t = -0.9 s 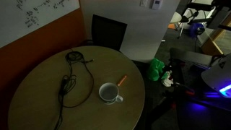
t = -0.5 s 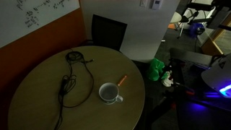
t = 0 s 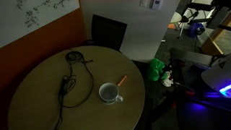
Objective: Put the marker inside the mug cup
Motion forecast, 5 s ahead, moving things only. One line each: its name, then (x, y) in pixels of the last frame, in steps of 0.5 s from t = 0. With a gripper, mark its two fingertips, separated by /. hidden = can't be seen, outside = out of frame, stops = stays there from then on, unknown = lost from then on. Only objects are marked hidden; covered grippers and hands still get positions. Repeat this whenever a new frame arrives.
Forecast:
gripper: (210, 28)/outside (164, 39)/(165, 50) (143, 50)/(133, 55) (137, 51)/(124, 53) (137, 52)/(123, 53) (135, 62)/(122, 61) (126, 77)/(115, 74) (124, 77)/(114, 73) (125, 79)/(115, 75) (125, 83)/(117, 79) (122, 81)/(120, 80)

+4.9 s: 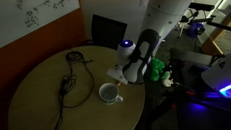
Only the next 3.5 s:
orange marker: (122, 80) (118, 79) (117, 76) (115, 73) (113, 77) (111, 83) (108, 91) (105, 95)
gripper: (122, 81)/(120, 80) (119, 80)/(117, 79) (113, 74)/(111, 73) (117, 75)/(114, 75) (114, 79)/(111, 78) (113, 86)/(110, 86) (114, 90)/(108, 90) (118, 85)/(104, 85)

